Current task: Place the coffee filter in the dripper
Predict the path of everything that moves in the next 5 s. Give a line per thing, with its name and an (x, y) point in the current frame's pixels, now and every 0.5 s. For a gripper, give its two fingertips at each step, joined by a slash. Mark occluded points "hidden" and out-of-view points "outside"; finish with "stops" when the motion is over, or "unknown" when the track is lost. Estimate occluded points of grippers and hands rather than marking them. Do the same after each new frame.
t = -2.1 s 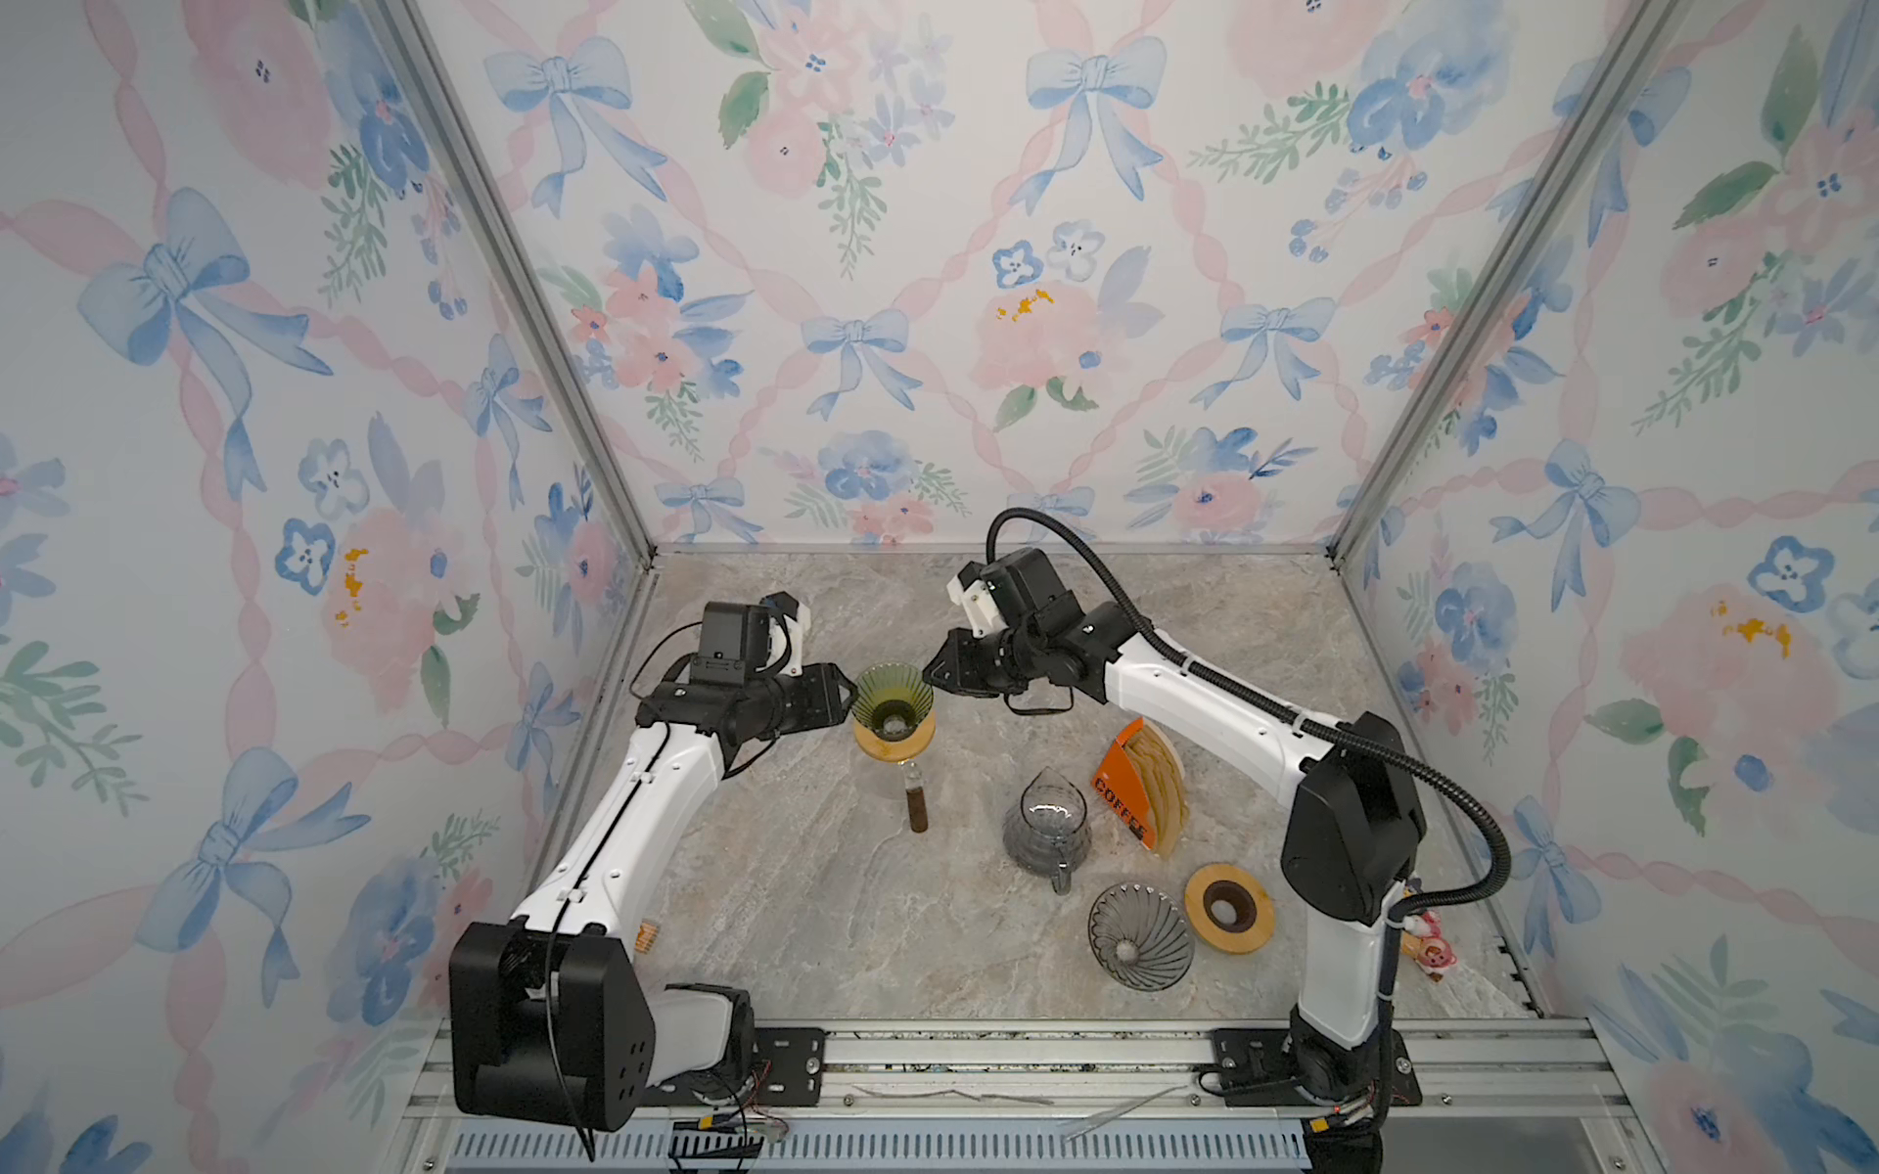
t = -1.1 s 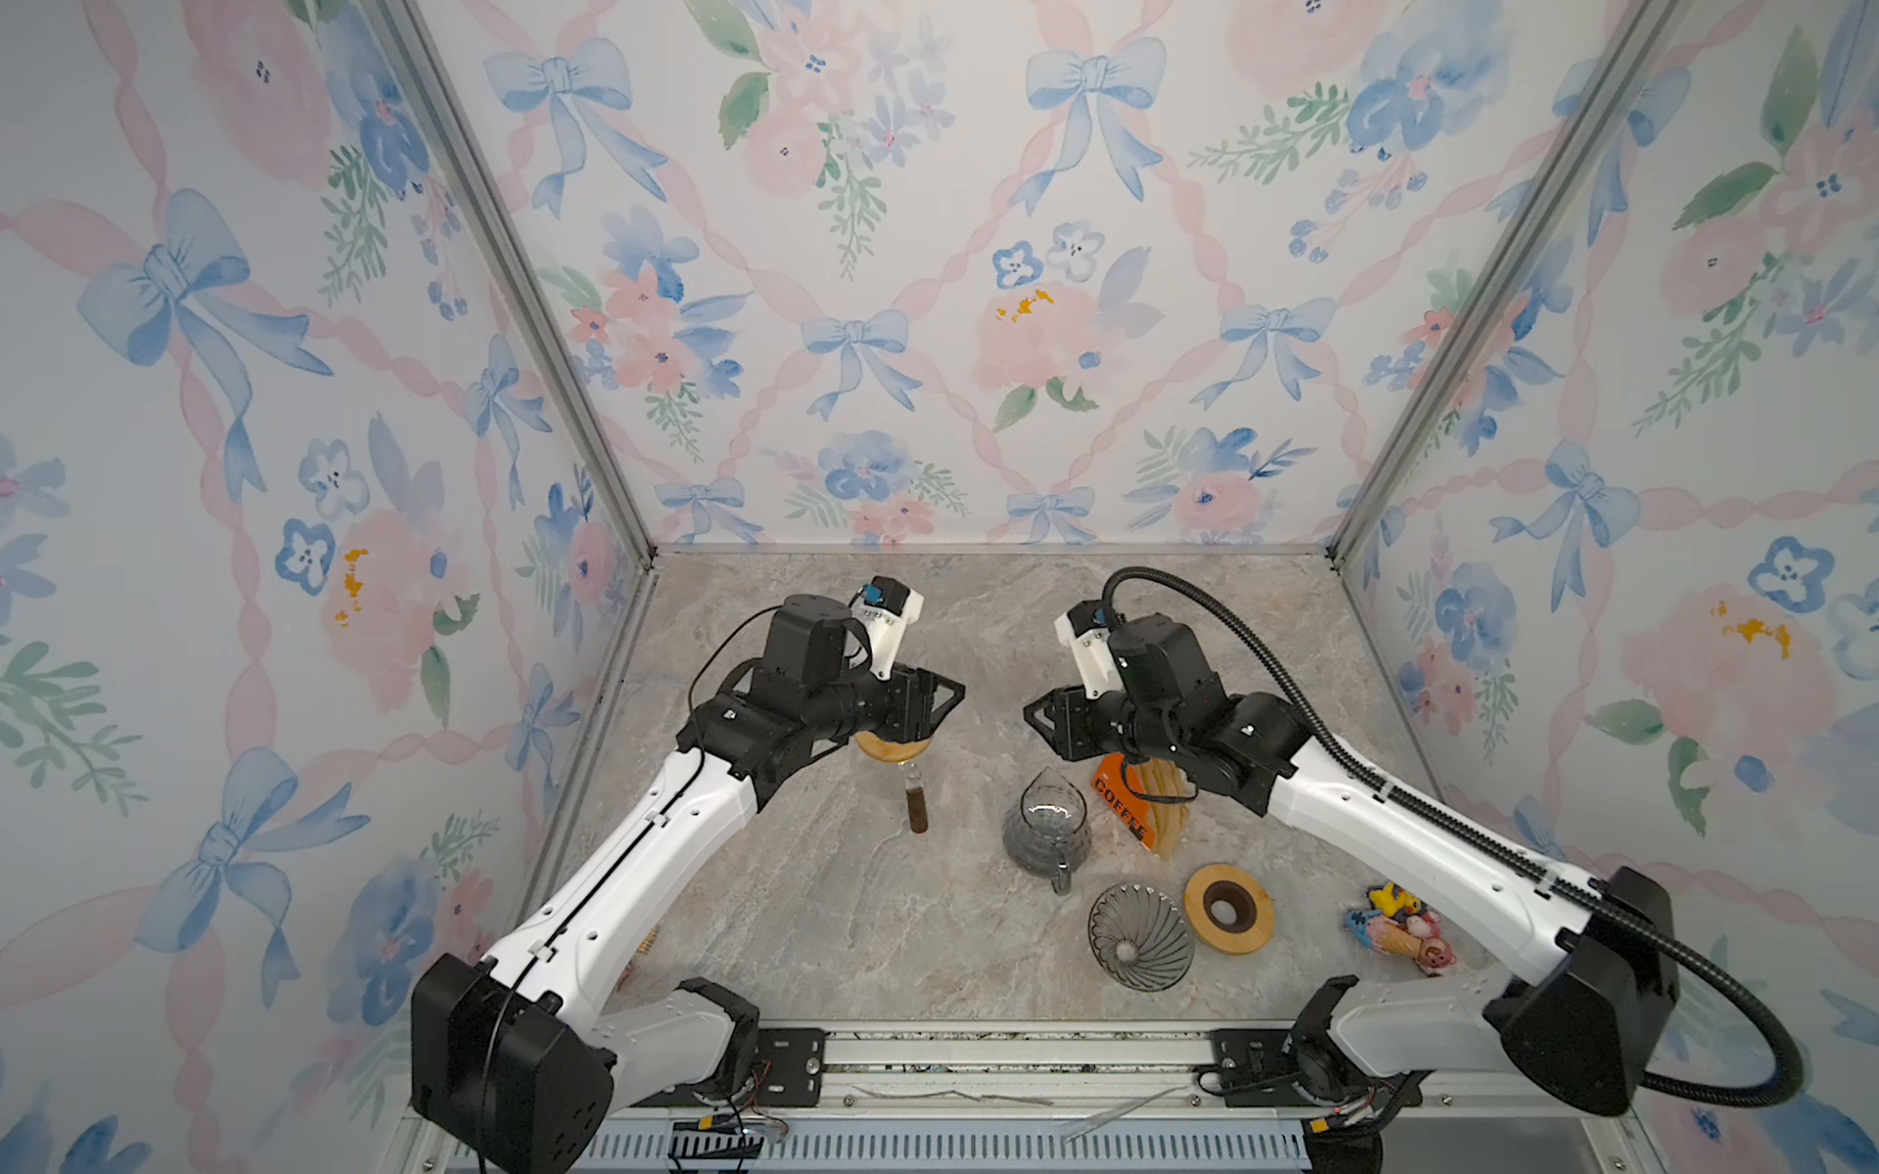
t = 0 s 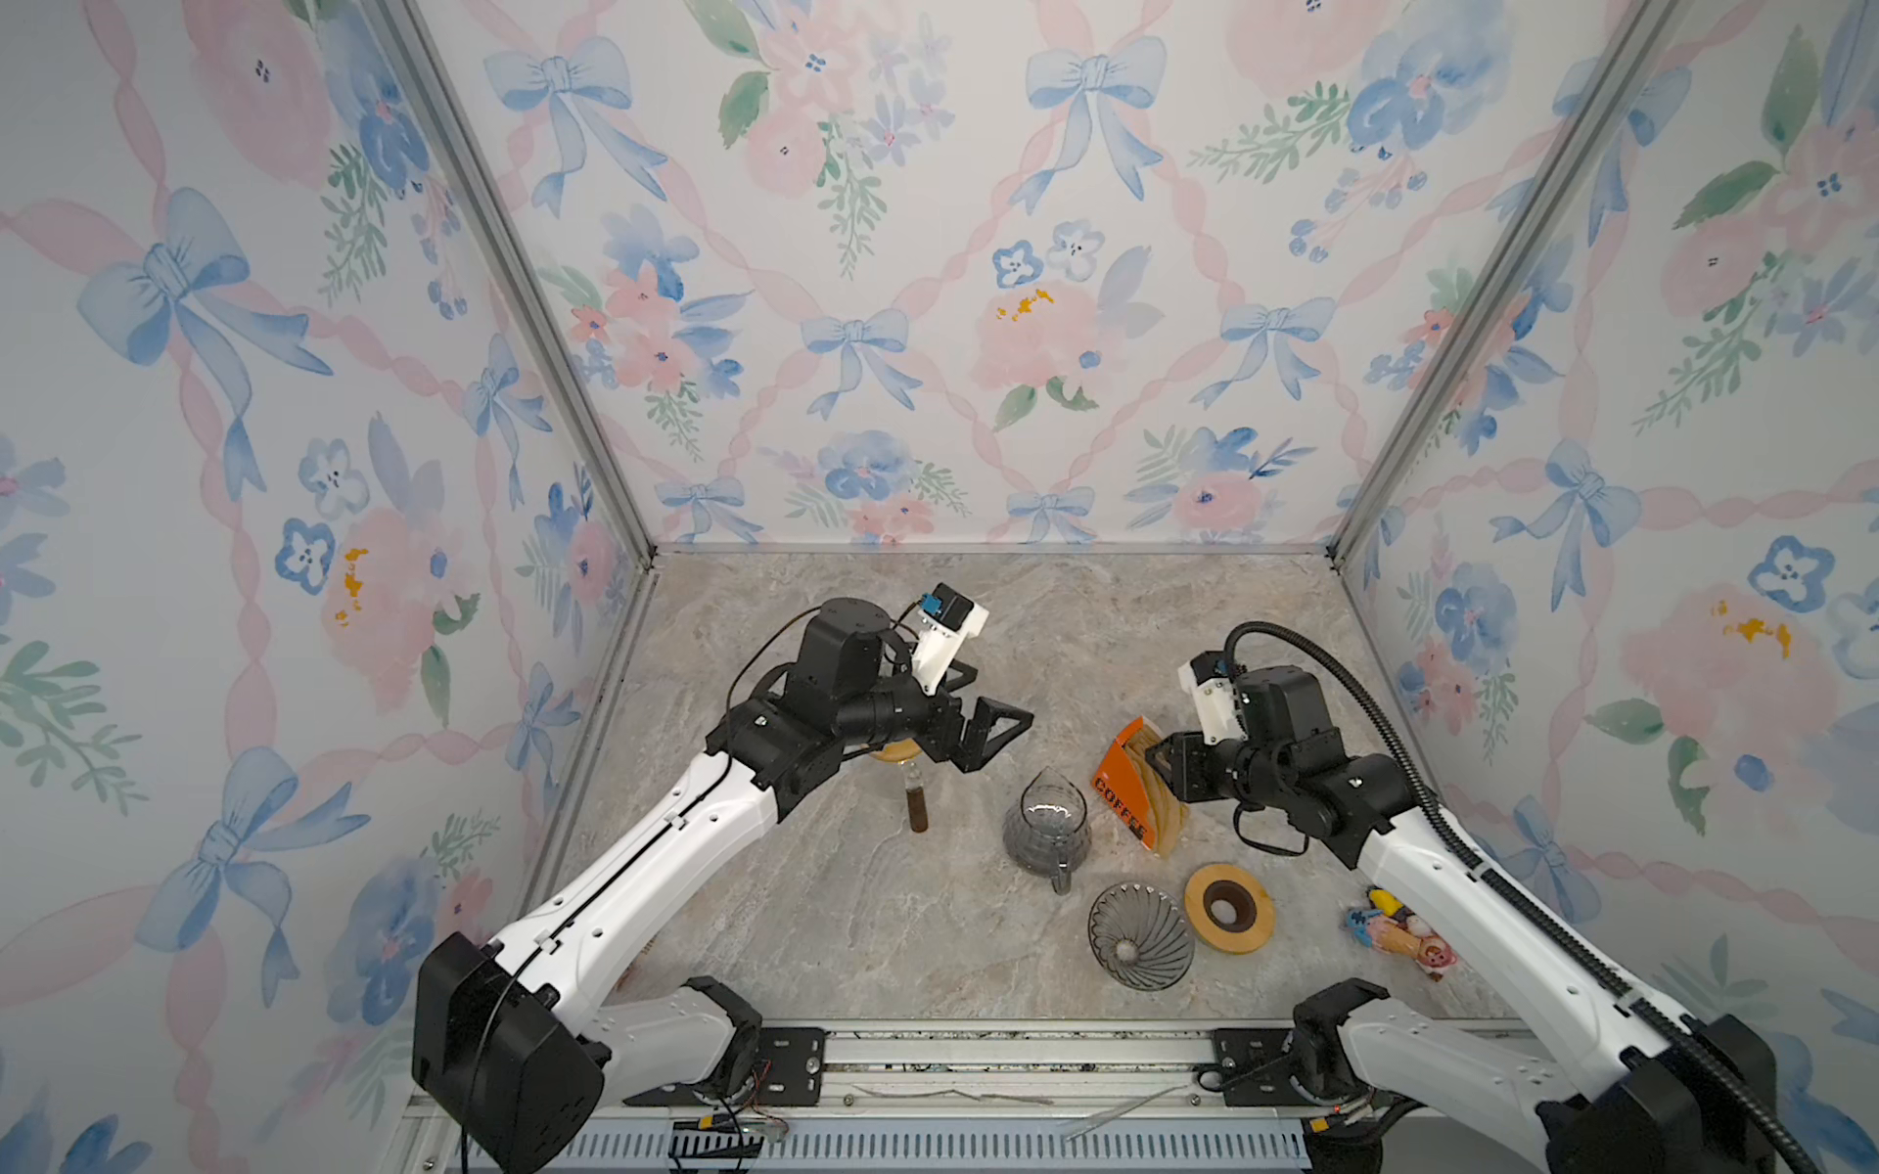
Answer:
robot's left gripper: (977, 677)/(1030, 721) (975, 675)/(1027, 722) (973, 680)/(1027, 728) (1000, 741)/(1063, 788) (1006, 780)/(1070, 821) (1013, 791)/(1073, 836) (1015, 792)/(1074, 840) (1017, 795)/(1077, 844) (1018, 796)/(1078, 845) (1019, 794)/(1079, 844) (999, 781)/(1063, 828)

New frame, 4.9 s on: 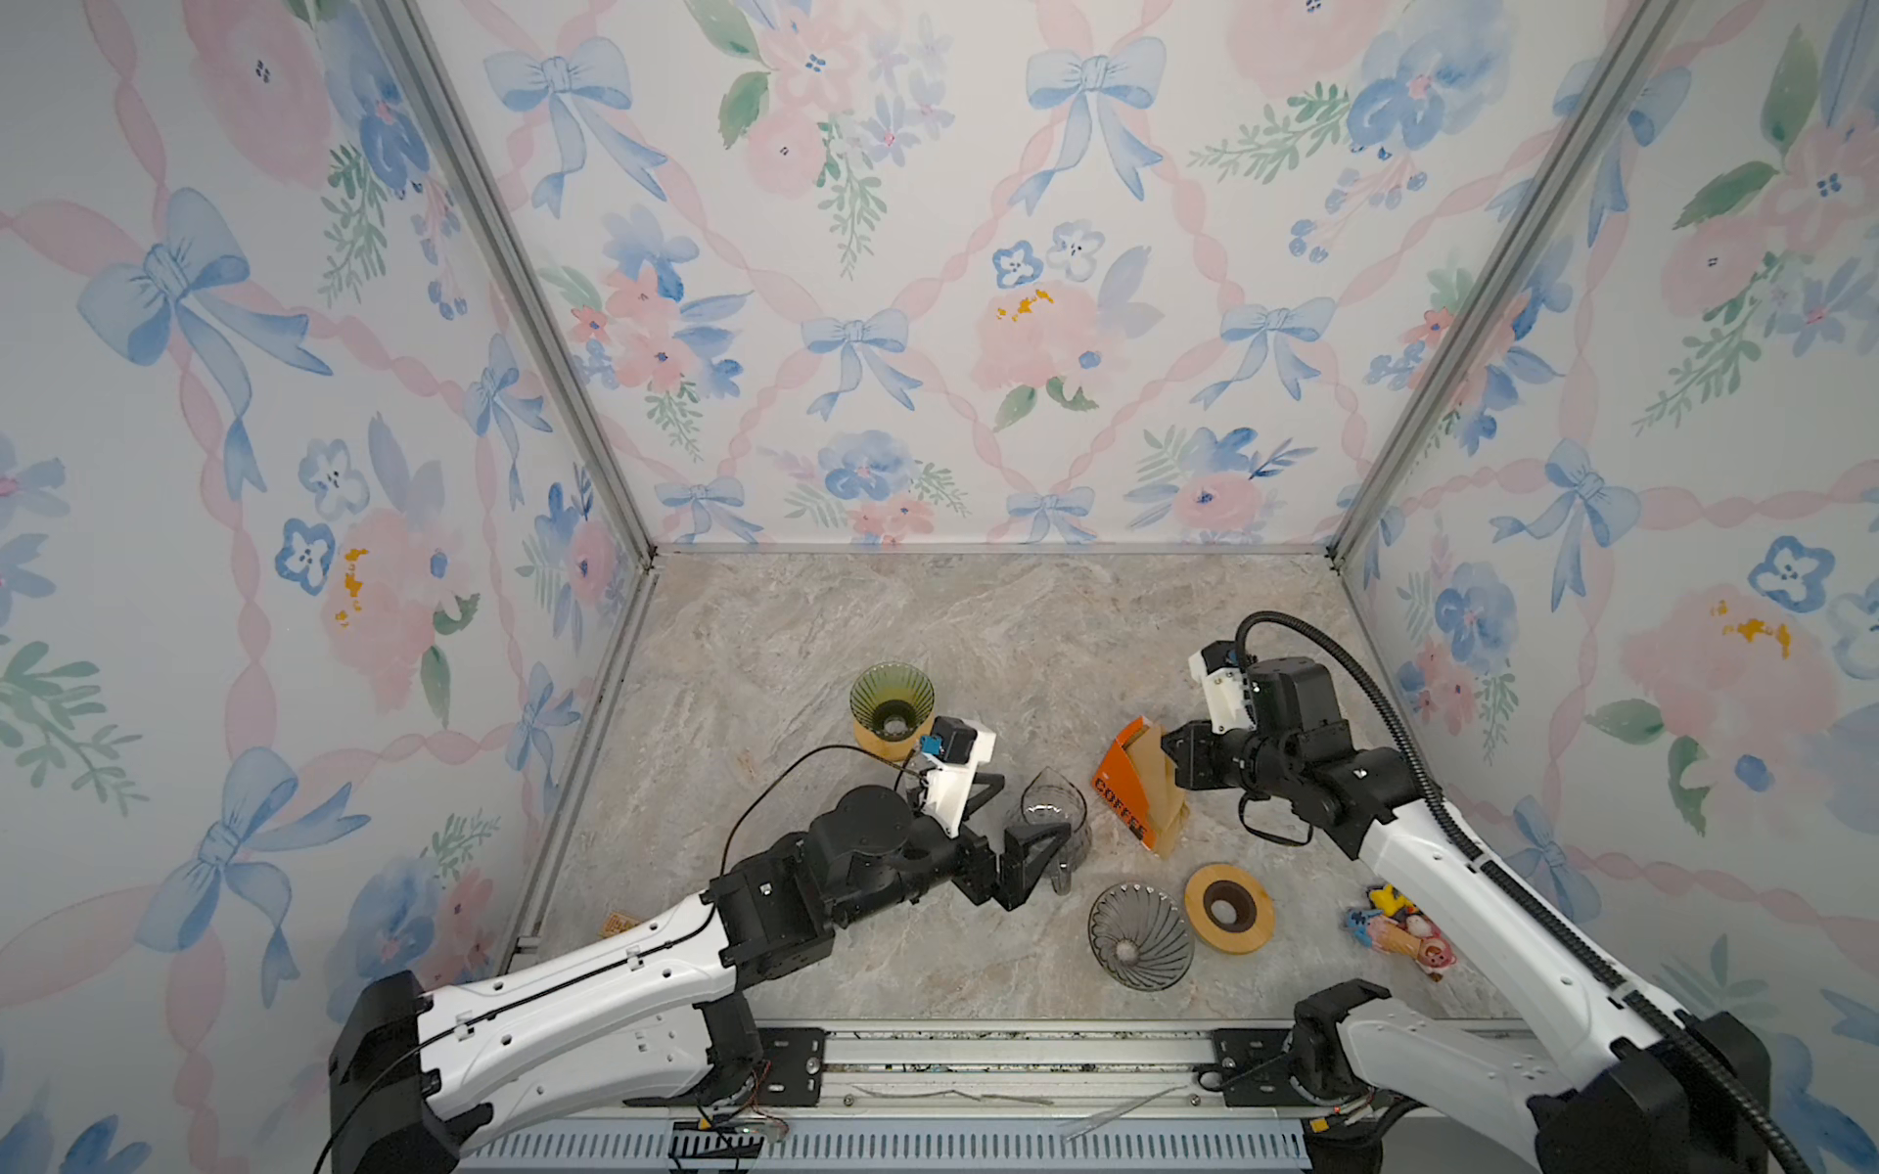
brown paper coffee filter: (1157, 772) (1130, 728) (1038, 700) (950, 682) (917, 683) (891, 692) stops
robot's left gripper: (1006, 783)/(1069, 830) (943, 731)/(1015, 761) (851, 716)/(926, 732) (803, 712)/(872, 716) (803, 728)/(869, 734) (806, 729)/(871, 736) (806, 729)/(871, 736) (807, 720)/(872, 727) (805, 705)/(873, 704) (809, 695)/(877, 692) (811, 690)/(879, 687)
robot's right gripper: (1161, 743)/(1164, 743) (1148, 705)/(1150, 704) (1045, 675)/(1048, 674) (950, 644)/(952, 643) (913, 650)/(916, 648) (881, 661)/(885, 659) (863, 671)/(888, 655) (898, 692)/(966, 651) (959, 713)/(1025, 681) (944, 695)/(1010, 666) (904, 688)/(971, 663)

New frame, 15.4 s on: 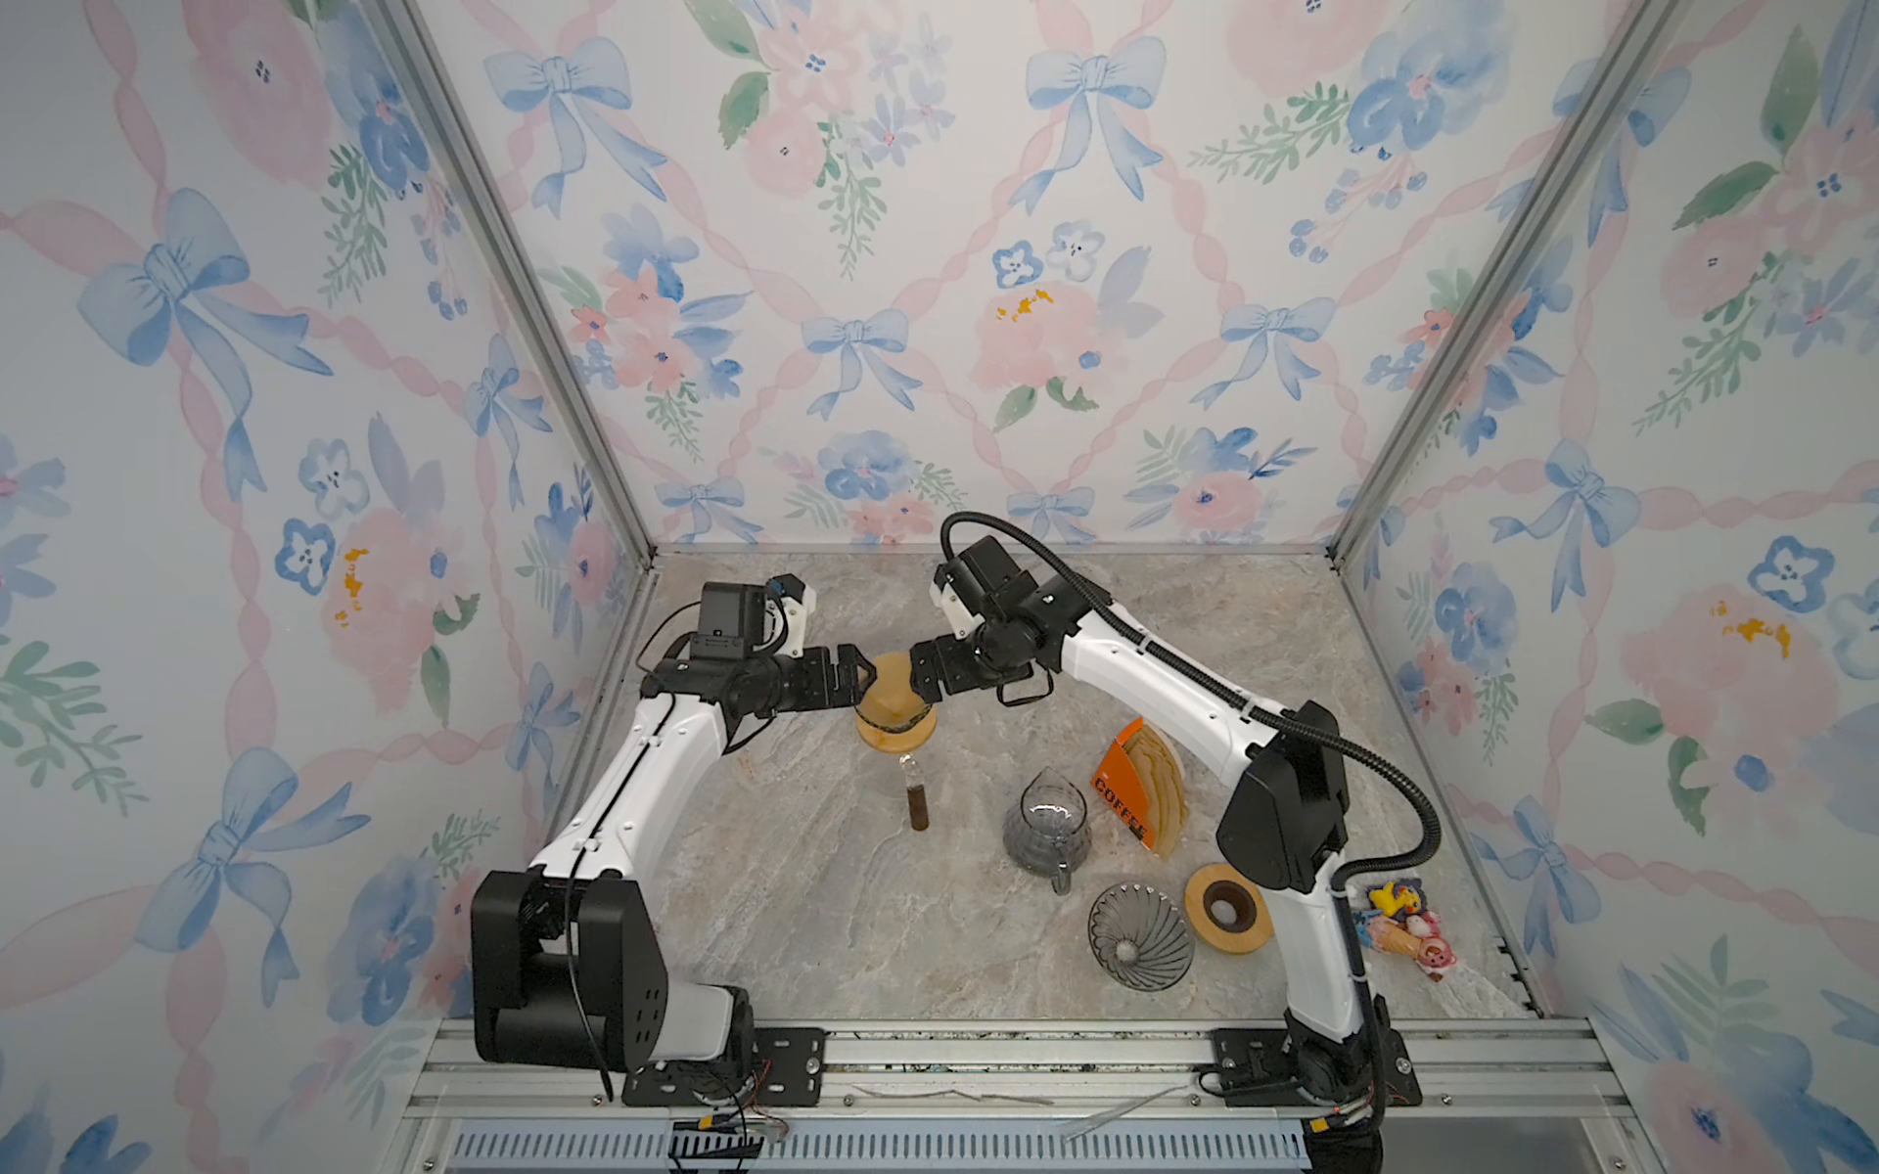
robot's left gripper: (812, 682)/(875, 674) (808, 688)/(872, 679) (809, 692)/(873, 683) (810, 695)/(873, 684) (810, 695)/(873, 684) (810, 695)/(873, 684) (809, 695)/(873, 685) (816, 694)/(878, 685) (816, 670)/(879, 668) (865, 730)/(930, 742) (956, 823)/(1021, 849)
robot's right gripper: (915, 683)/(978, 667) (915, 682)/(978, 667) (917, 679)/(981, 666) (916, 679)/(978, 666) (915, 680)/(977, 666) (922, 681)/(985, 667) (920, 683)/(983, 668) (917, 666)/(979, 652) (933, 673)/(994, 657) (1026, 738)/(1090, 716) (1115, 810)/(1175, 800)

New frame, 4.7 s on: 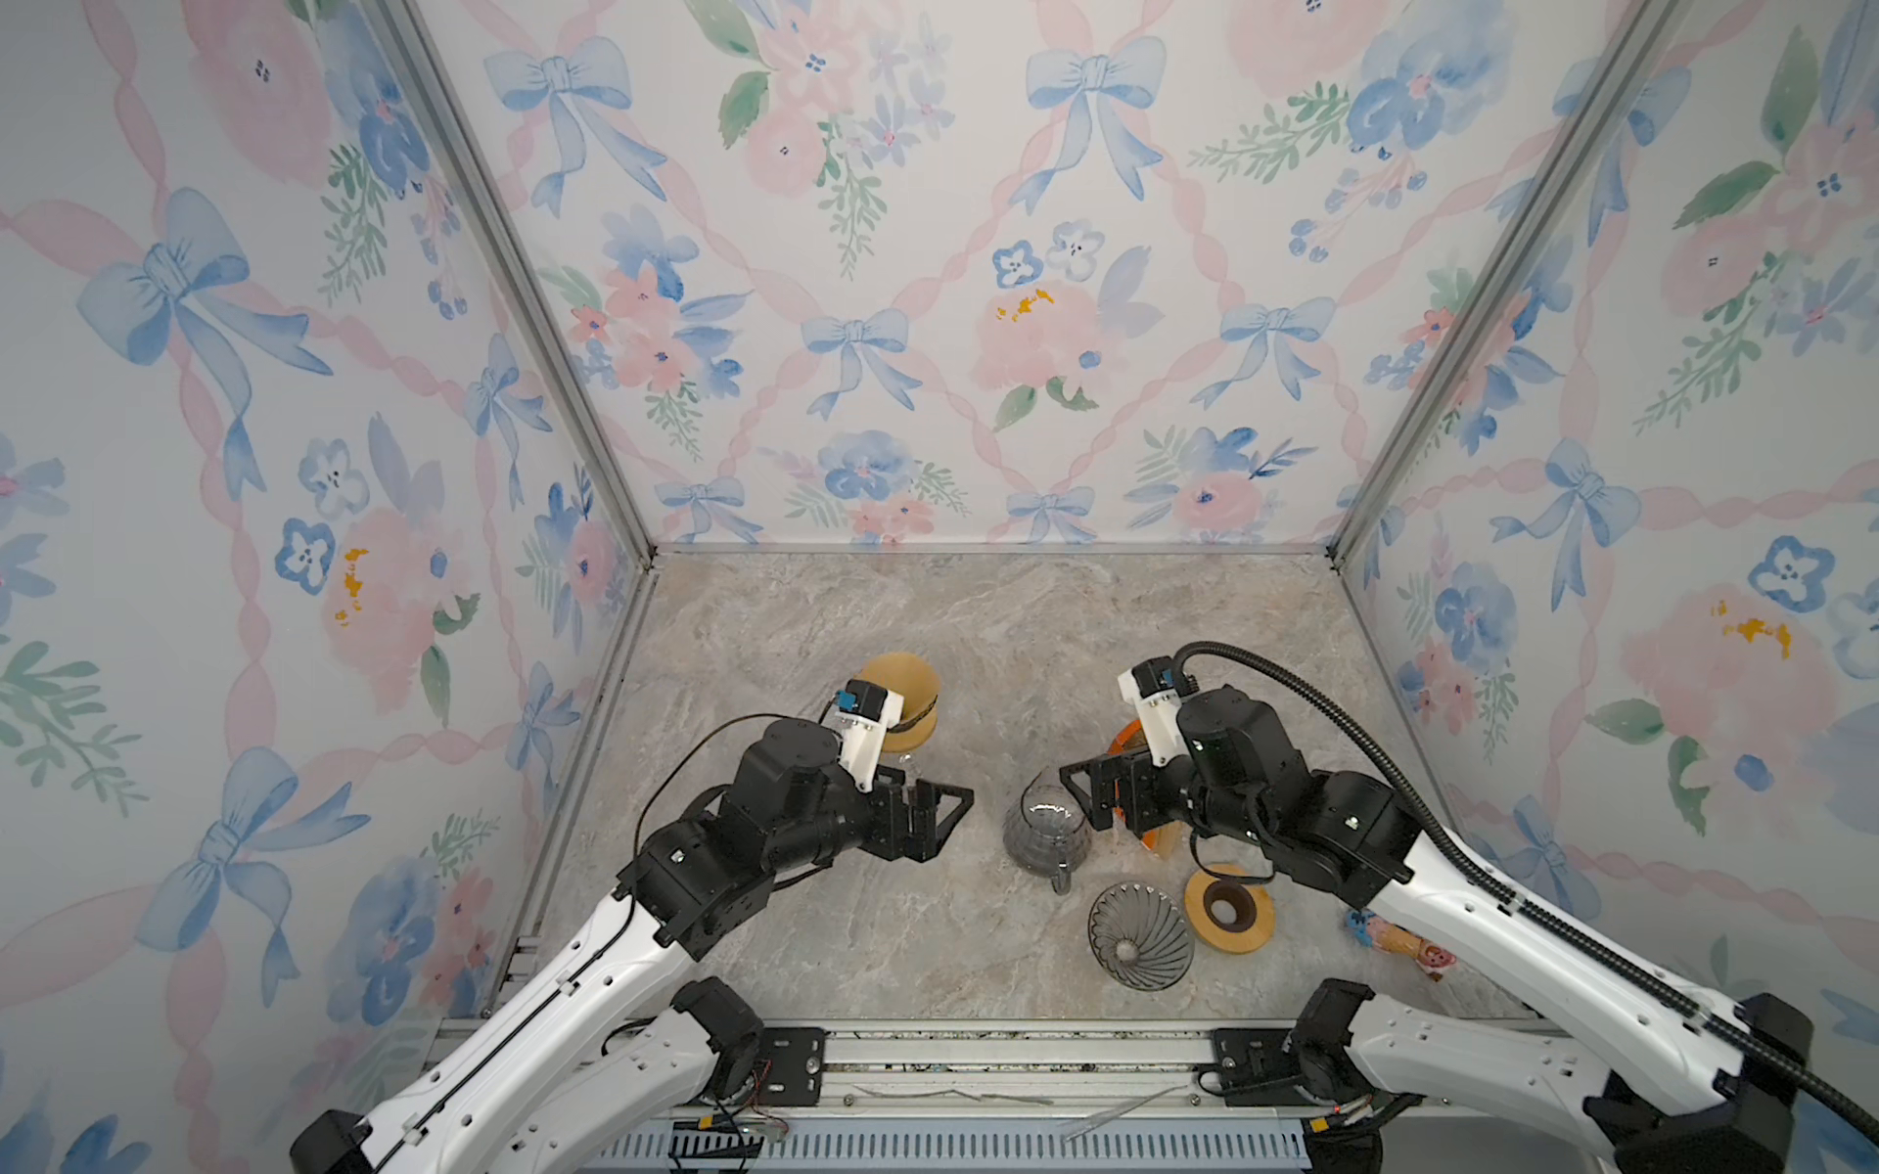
robot's left gripper: (905, 777)/(970, 796) (977, 826)/(1045, 853) (1002, 831)/(1070, 861) stops
robot's right gripper: (1061, 775)/(1129, 755) (1140, 829)/(1193, 823) (1198, 851)/(1244, 863) (1213, 867)/(1259, 887) (1184, 881)/(1234, 899) (1168, 880)/(1217, 895) (1161, 881)/(1205, 892) (1172, 884)/(1206, 892) (1170, 869)/(1202, 875) (1173, 851)/(1222, 863) (1196, 865)/(1242, 880)

